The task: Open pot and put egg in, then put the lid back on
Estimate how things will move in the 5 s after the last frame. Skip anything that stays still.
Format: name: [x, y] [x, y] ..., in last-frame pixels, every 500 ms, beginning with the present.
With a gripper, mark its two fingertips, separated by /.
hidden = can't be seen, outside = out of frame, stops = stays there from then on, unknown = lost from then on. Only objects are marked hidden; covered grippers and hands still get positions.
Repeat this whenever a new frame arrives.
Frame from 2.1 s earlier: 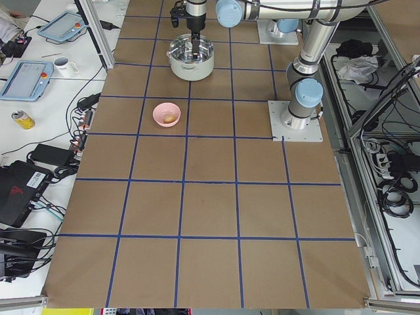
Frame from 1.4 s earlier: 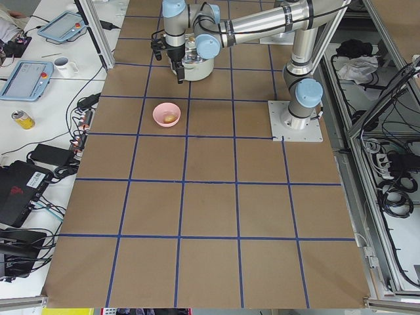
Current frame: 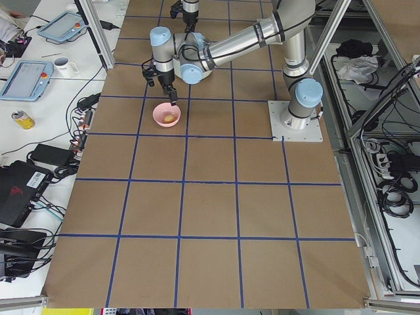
glass pot lid: [192, 48] [192, 48] [192, 48] [192, 36] [192, 23] [193, 14] [194, 7] [196, 1] stops
robot's left gripper: [173, 105]/[167, 96] [173, 112]/[166, 101] [172, 114]/[165, 104] [170, 115]/[164, 106] [171, 117]/[165, 108] [171, 118]/[166, 110] [172, 119]/[166, 111] [173, 120]/[167, 113] [174, 121]/[168, 113] stops
robot's right gripper: [188, 47]/[192, 37] [189, 47]/[192, 38] [190, 46]/[191, 41] [189, 44]/[191, 39] [188, 30]/[190, 25] [191, 8]/[193, 3] outside outside outside outside outside

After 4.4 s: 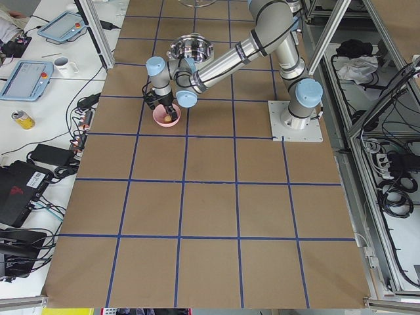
brown egg: [168, 118] [168, 118] [168, 118] [167, 101] [166, 83] [174, 61] [183, 48] [189, 48] [189, 52] [189, 57] [189, 58]
robot's left gripper: [174, 122]/[169, 114] [174, 121]/[170, 115] [175, 121]/[172, 116] [176, 117]/[172, 112] [172, 98]/[168, 92] [180, 60]/[177, 55] [192, 49]/[190, 44] [196, 54]/[194, 49] [196, 60]/[194, 55] stops

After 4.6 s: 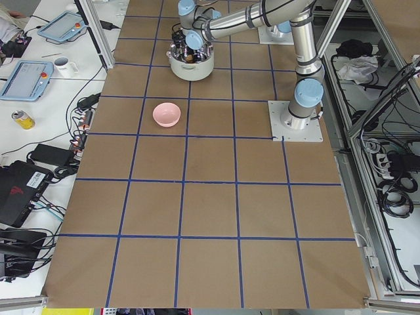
glass pot lid: [198, 0] [198, 0] [198, 0] hidden hidden hidden hidden hidden [188, 30] [188, 34] [188, 40]
robot's left gripper: [195, 62]/[193, 57] [195, 63]/[193, 58] [196, 64]/[194, 59] [196, 64]/[193, 57] [192, 57]/[189, 46] [188, 47]/[185, 35] [181, 51]/[181, 39] [184, 47]/[185, 36] [187, 48]/[190, 38] [190, 52]/[193, 42] [190, 55]/[192, 43]
robot's right gripper: outside outside outside outside outside outside outside [192, 7]/[193, 2] [187, 24]/[189, 19] [186, 34]/[187, 29] [186, 40]/[187, 35]

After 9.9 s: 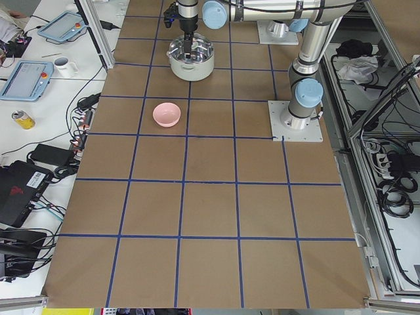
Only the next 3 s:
robot's right gripper: [190, 48]/[192, 39] [187, 37]/[190, 28] [189, 9]/[193, 1] outside outside outside outside

